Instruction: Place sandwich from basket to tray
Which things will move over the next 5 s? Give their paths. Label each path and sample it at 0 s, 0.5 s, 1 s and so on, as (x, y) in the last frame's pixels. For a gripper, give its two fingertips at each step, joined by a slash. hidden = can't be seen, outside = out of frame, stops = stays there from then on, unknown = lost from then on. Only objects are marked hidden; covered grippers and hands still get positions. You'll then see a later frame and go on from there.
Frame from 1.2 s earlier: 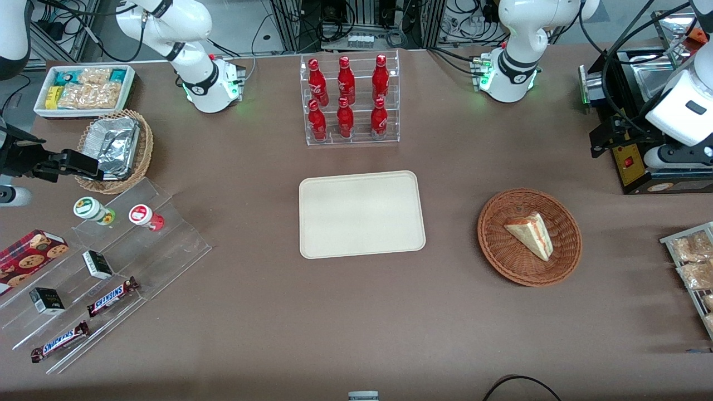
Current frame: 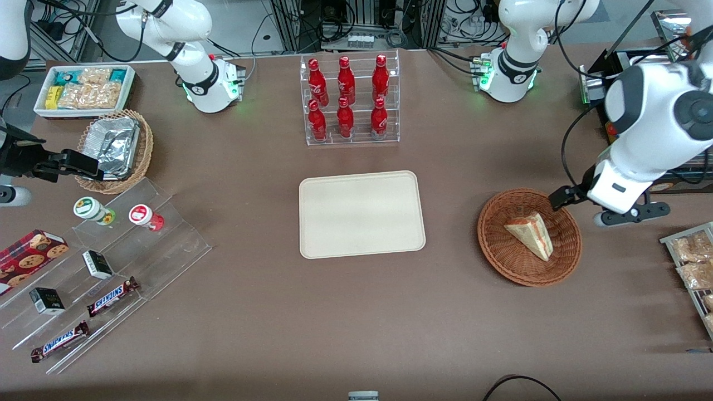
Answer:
triangular sandwich: (533, 235) (533, 235) (533, 235) (533, 235) (533, 236) (536, 231) (517, 212) (432, 210) (394, 210) (364, 209) (362, 208)
gripper: (555, 208)/(591, 201) (537, 227)/(564, 213) (529, 227)/(554, 212) (523, 226)/(548, 211) (524, 227)/(541, 216) (535, 220)/(541, 216) (516, 194)/(521, 192) (428, 183)/(434, 182) (373, 195)/(378, 194) (361, 194)/(366, 194) (358, 194)/(367, 193)

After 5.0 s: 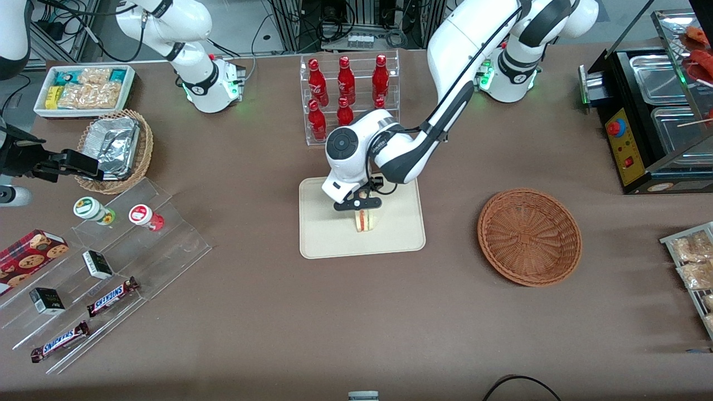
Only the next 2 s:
gripper: (359, 194)/(367, 193) (351, 196)/(379, 192) (376, 190)/(410, 181) (466, 177)/(508, 167) (541, 162)/(585, 158)

